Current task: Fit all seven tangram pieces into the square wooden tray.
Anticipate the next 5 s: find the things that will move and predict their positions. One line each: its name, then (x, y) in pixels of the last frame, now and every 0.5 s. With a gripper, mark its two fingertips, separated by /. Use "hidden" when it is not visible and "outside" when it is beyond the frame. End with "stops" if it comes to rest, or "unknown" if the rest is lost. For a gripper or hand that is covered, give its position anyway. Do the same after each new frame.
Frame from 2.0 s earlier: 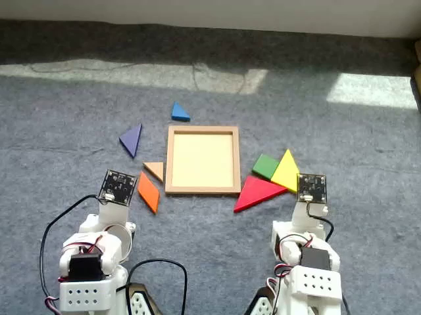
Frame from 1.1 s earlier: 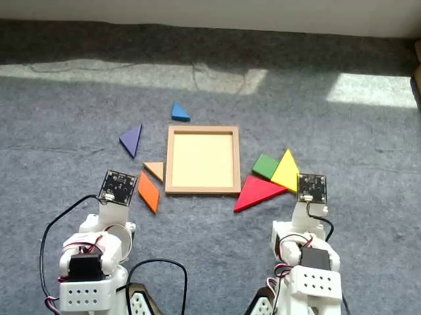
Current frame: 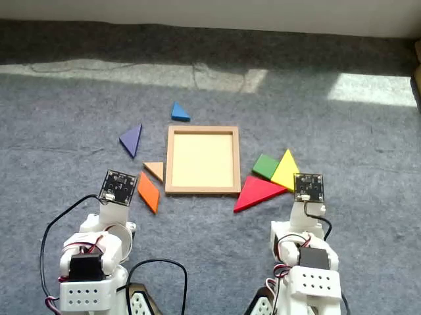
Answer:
large yellow triangle: (289, 175) (289, 175) (289, 175) (289, 175) (289, 175) (289, 175) (289, 175) (289, 174) (289, 173) (290, 173) (295, 160)
right gripper: (290, 240)/(298, 240) (291, 210)/(303, 212) (278, 180)/(300, 180) (271, 178)/(296, 175) (271, 178)/(296, 173) (273, 178)/(297, 173) (274, 177)/(298, 171) (274, 177)/(299, 172) (274, 175)/(299, 172) (276, 173)/(300, 172) (279, 159)/(304, 158)

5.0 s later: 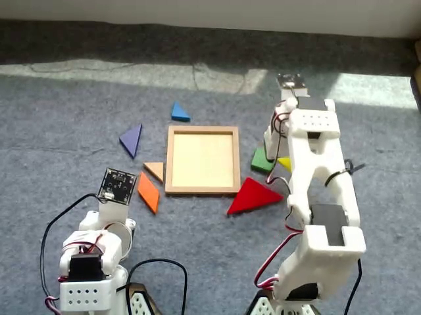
large yellow triangle: (295, 160) (245, 161) (226, 156) stops
right gripper: (279, 159)/(304, 158) (229, 162)/(253, 156) (208, 157)/(232, 152) (202, 158)/(229, 154) (200, 161)/(228, 156) (199, 161)/(228, 156) (193, 165)/(220, 158) (194, 158)/(221, 150) (206, 159)/(229, 150) (224, 176)/(244, 165) (252, 216)/(262, 196)

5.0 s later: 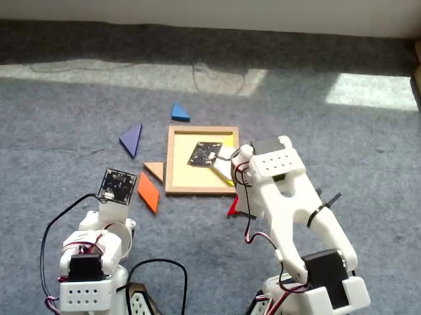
large red triangle: (253, 196) (251, 197) (249, 197) (241, 193) (220, 182) (202, 171) (201, 174) stops
left gripper: (109, 240)/(117, 242) (109, 240)/(117, 242) (109, 240)/(117, 242) (109, 240)/(117, 242) (109, 240)/(117, 242) (109, 240)/(117, 242) (109, 240)/(117, 242) (109, 240)/(117, 242) (109, 240)/(117, 242) (103, 239)/(111, 240) (101, 221)/(117, 224)
right gripper: (252, 216)/(262, 196) (250, 212)/(259, 191) (250, 209)/(258, 188) (242, 206)/(250, 185) (223, 195)/(230, 174) (207, 183)/(211, 163) (206, 185)/(210, 163) (195, 161)/(206, 144) (194, 163)/(207, 148) (204, 174)/(216, 159) (229, 182)/(245, 171)

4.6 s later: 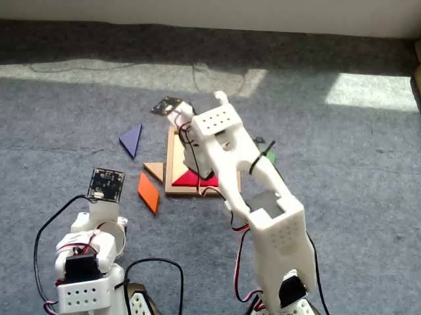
green square: (263, 161) (263, 161) (263, 161) (263, 161) (263, 161) (263, 160) (262, 158) (261, 157) (241, 135) (199, 150) (197, 149)
left gripper: (101, 239)/(110, 240) (101, 216)/(118, 220) (100, 194)/(127, 200) (99, 188)/(127, 193) (96, 193)/(124, 195) (94, 196)/(124, 197) stops
right gripper: (207, 177)/(218, 161) (235, 183)/(252, 173) (262, 189)/(286, 185) (258, 173)/(286, 175) (243, 155)/(274, 160) (241, 151)/(272, 157) (244, 152)/(272, 157) (247, 154)/(272, 157) (228, 136)/(253, 131) (191, 158)/(209, 144) (188, 157)/(206, 142)

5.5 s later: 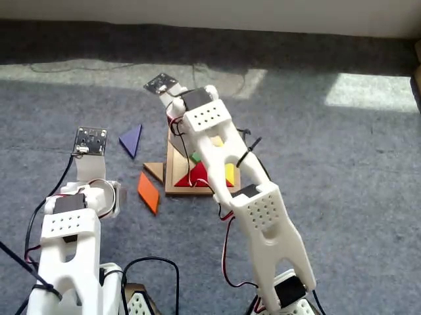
large yellow triangle: (224, 158) (224, 158) (224, 158) (224, 158) (224, 158) (224, 158) (224, 158) (224, 158) (228, 163) (232, 167) (232, 167)
large red triangle: (203, 177) (203, 177) (203, 177) (203, 177) (203, 177) (203, 177) (203, 177) (203, 177) (209, 183) (213, 186) (214, 187)
green square: (197, 150) (197, 150) (197, 150) (197, 150) (197, 150) (197, 150) (197, 150) (197, 150) (202, 156) (204, 159) (205, 160)
square wooden tray: (203, 160) (203, 160) (203, 160) (203, 160) (203, 160) (203, 160) (203, 160) (203, 160) (208, 166) (211, 170) (212, 171)
left gripper: (94, 198)/(124, 198) (95, 193)/(127, 195) (94, 178)/(131, 181) (74, 184)/(109, 180) (75, 194)/(109, 189) (76, 204)/(109, 198) (77, 205)/(110, 199) (77, 205)/(110, 199) (77, 205)/(110, 199) (71, 194)/(104, 187) (73, 164)/(106, 161)
right gripper: (185, 156)/(207, 141) (204, 141)/(225, 127) (240, 170)/(263, 159) (228, 187)/(252, 177) (196, 156)/(219, 147) (164, 125)/(185, 116) (165, 130)/(185, 120) (170, 135)/(187, 127) (174, 139)/(189, 131) (168, 136)/(183, 127) (174, 136)/(190, 126)

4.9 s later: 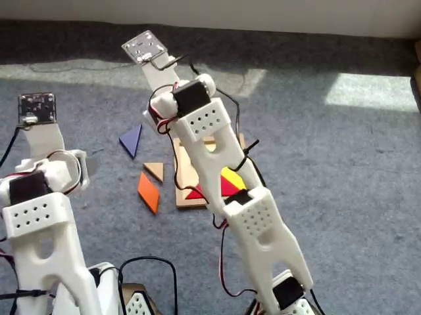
small blue triangle: hidden (171, 114) (171, 115) (171, 116) (170, 116) hidden hidden (199, 137) (214, 142) (222, 146) (220, 146)
left gripper: (64, 171)/(97, 165) (108, 138)/(143, 141) (135, 123)/(167, 130) (151, 119)/(176, 126) (165, 118)/(183, 125) (174, 123)/(188, 129) (184, 132)/(198, 134) (194, 140)/(209, 140) (207, 146)/(222, 141) (215, 139)/(241, 126) (214, 124)/(257, 103)
right gripper: (164, 130)/(180, 120) (216, 160)/(234, 152) (249, 180)/(268, 174) (269, 193)/(288, 190) (281, 200)/(301, 199) stops

